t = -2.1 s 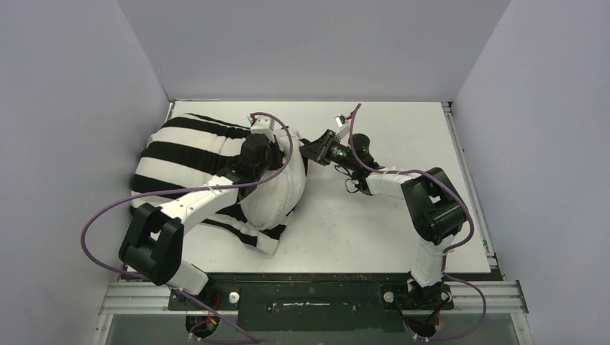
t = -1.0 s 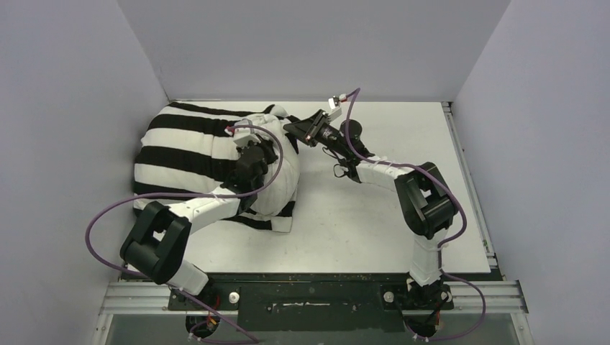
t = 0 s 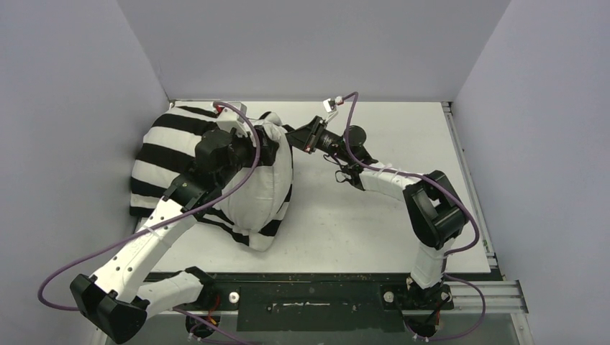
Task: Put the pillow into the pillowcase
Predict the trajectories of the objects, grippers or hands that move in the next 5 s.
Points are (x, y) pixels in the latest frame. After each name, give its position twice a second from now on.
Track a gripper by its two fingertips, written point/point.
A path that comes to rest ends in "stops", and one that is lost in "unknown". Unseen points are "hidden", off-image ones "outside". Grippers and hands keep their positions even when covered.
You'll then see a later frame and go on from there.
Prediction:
white pillow: (224, 172) (231, 172) (239, 171) (246, 170) (251, 168) (256, 167) (261, 165) (261, 165) (259, 164) (253, 163) (249, 162)
black and white striped pillowcase: (208, 172) (214, 171) (221, 171) (226, 171) (229, 168) (233, 166) (236, 164) (236, 164) (235, 164) (232, 165) (230, 165)
robot's left gripper: (253, 142)/(277, 143) (268, 138)/(290, 144) (304, 151)/(306, 151) (298, 157)/(300, 157) (302, 160)/(304, 160) (317, 157)/(319, 157) (322, 153)/(323, 153) (321, 152)/(323, 152) (321, 152)/(322, 152) (312, 148)/(314, 148) (308, 143)/(310, 142)
robot's right gripper: (280, 137)/(280, 137) (305, 141)/(305, 141) (315, 144)/(316, 144) (308, 157)/(309, 157) (303, 161)/(304, 161) (310, 159)/(311, 158) (318, 172)/(319, 170) (348, 177)/(352, 179) (331, 184)/(334, 186) (317, 179)/(320, 180) (323, 165)/(324, 166)

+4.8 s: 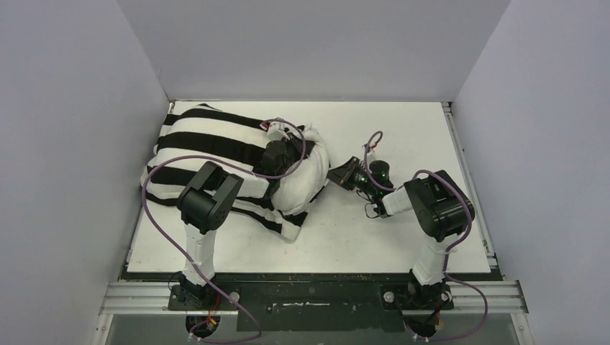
white pillow: (251, 162) (247, 162) (248, 165) (248, 168) (247, 167) (245, 166) (239, 164) (234, 162) (234, 162) (235, 161) (242, 156)
black and white striped pillowcase: (230, 165) (232, 167) (227, 169) (222, 171) (222, 171) (221, 170) (218, 169) (214, 168) (214, 168) (216, 167) (226, 162)
robot's left gripper: (310, 145)/(311, 145) (308, 140)/(310, 139) (308, 145)/(310, 144) (313, 141)/(326, 139) (320, 160)/(342, 171) (314, 174)/(316, 175) (300, 161)/(302, 162) (300, 163)/(303, 164) (299, 164)/(302, 164) (301, 163)/(303, 164) (308, 154)/(311, 155)
robot's right gripper: (324, 172)/(325, 173) (313, 159)/(313, 160) (316, 144)/(315, 143) (347, 162)/(353, 163) (360, 170)/(381, 180) (365, 175)/(380, 184) (324, 180)/(330, 186) (305, 171)/(310, 178) (304, 177)/(308, 181) (298, 176)/(299, 177) (321, 158)/(321, 158)

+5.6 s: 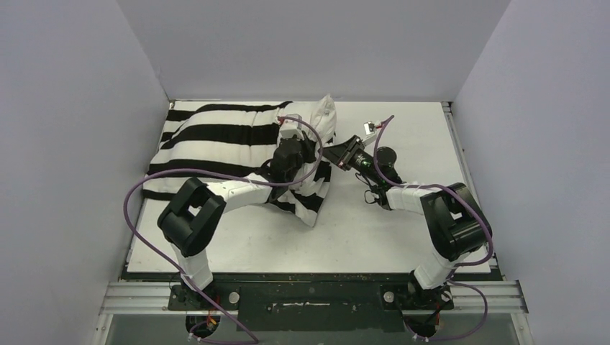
white pillow: (250, 150) (250, 153) (251, 157) (255, 163) (259, 169) stops
black and white striped pillowcase: (237, 156) (234, 162) (233, 166) (235, 170) (237, 174) stops
robot's left gripper: (310, 145)/(312, 145) (303, 155)/(305, 155) (297, 159)/(310, 160) (297, 136)/(319, 138) (303, 166)/(305, 166) (308, 173)/(310, 173) (310, 172)/(311, 172) (310, 172)/(311, 172) (318, 166)/(327, 168) (321, 157)/(340, 164) (328, 152)/(349, 162)
robot's right gripper: (318, 149)/(318, 150) (313, 153)/(313, 154) (320, 160)/(320, 160) (319, 174)/(319, 173) (330, 185)/(331, 185) (336, 199)/(341, 199) (353, 171)/(361, 174) (337, 168)/(345, 170) stops

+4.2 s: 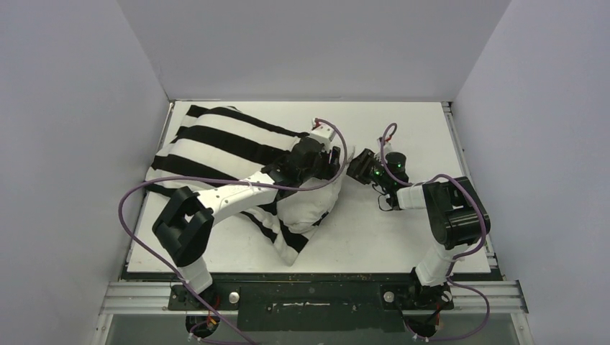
white pillow: (260, 172) (261, 173) (261, 173) (234, 170) (234, 170) (234, 170) (232, 170) (234, 171) (235, 169) stops
black and white striped pillowcase: (235, 175) (235, 175) (235, 175) (217, 171) (216, 171) (216, 171) (215, 171) (217, 171) stops
robot's left gripper: (322, 159)/(338, 165) (325, 153)/(346, 162) (332, 159)/(334, 160) (298, 153)/(300, 153) (299, 153)/(301, 153) (300, 154)/(301, 154) (300, 157)/(301, 157) (298, 157)/(300, 157) (296, 158)/(297, 159) stops
robot's right gripper: (338, 167)/(343, 170) (338, 169)/(343, 172) (341, 170)/(347, 174) (330, 171)/(337, 175) (317, 160)/(323, 163) (306, 166)/(313, 169) (294, 172)/(301, 175) (302, 175)/(303, 176) (331, 173)/(332, 173) (335, 174)/(339, 175) (309, 172)/(313, 173)

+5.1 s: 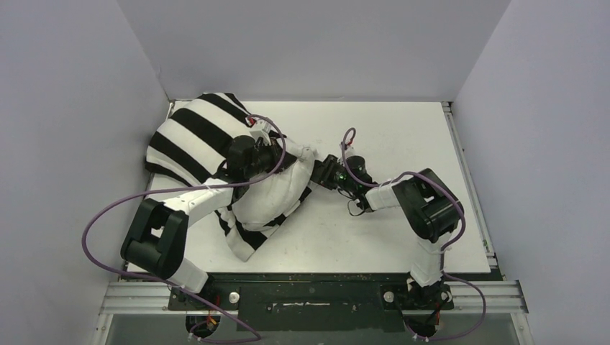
white pillow: (235, 164) (231, 162) (231, 160) (237, 157) (247, 149) (256, 141) (260, 139) (260, 141) stops
black and white striped pillowcase: (218, 166) (215, 163) (215, 161) (224, 158) (237, 151) (249, 143) stops
robot's left gripper: (293, 157)/(295, 157) (292, 151)/(294, 151) (288, 151)/(290, 151) (297, 161)/(299, 162) (307, 152)/(308, 152) (309, 146)/(310, 145) (307, 136)/(309, 135) (309, 134)/(317, 132) (306, 134)/(320, 133) (315, 122)/(329, 124) (317, 141)/(321, 141)
robot's right gripper: (305, 174)/(310, 176) (291, 166)/(297, 170) (287, 166)/(289, 166) (306, 157)/(306, 157) (309, 150)/(309, 151) (305, 145)/(305, 146) (312, 132)/(312, 134) (325, 132)/(325, 133) (321, 132)/(321, 133) (322, 132)/(322, 132) (329, 137)/(329, 138)

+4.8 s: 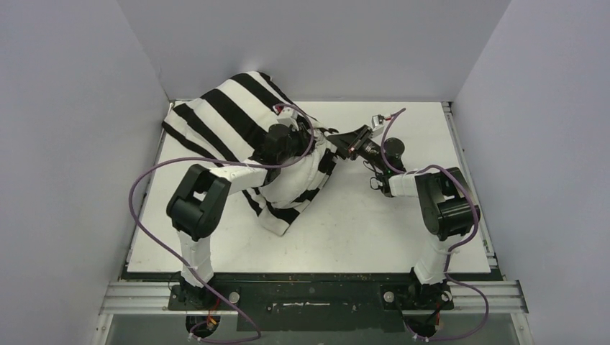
robot's left gripper: (313, 141)/(316, 141) (325, 135)/(327, 135) (328, 135)/(331, 134) (330, 134)/(332, 134) (331, 134)/(333, 133) (331, 133)/(333, 133) (334, 133)/(336, 132) (331, 129)/(333, 129) (321, 126)/(328, 124) (296, 131)/(308, 132) (308, 150)/(315, 152)
robot's right gripper: (328, 136)/(328, 137) (318, 136)/(318, 137) (326, 146)/(330, 147) (338, 148)/(348, 150) (326, 163)/(335, 165) (327, 168)/(329, 169) (336, 164)/(337, 164) (325, 155)/(325, 156) (329, 149)/(329, 149) (328, 144)/(328, 145) (333, 144)/(333, 145)

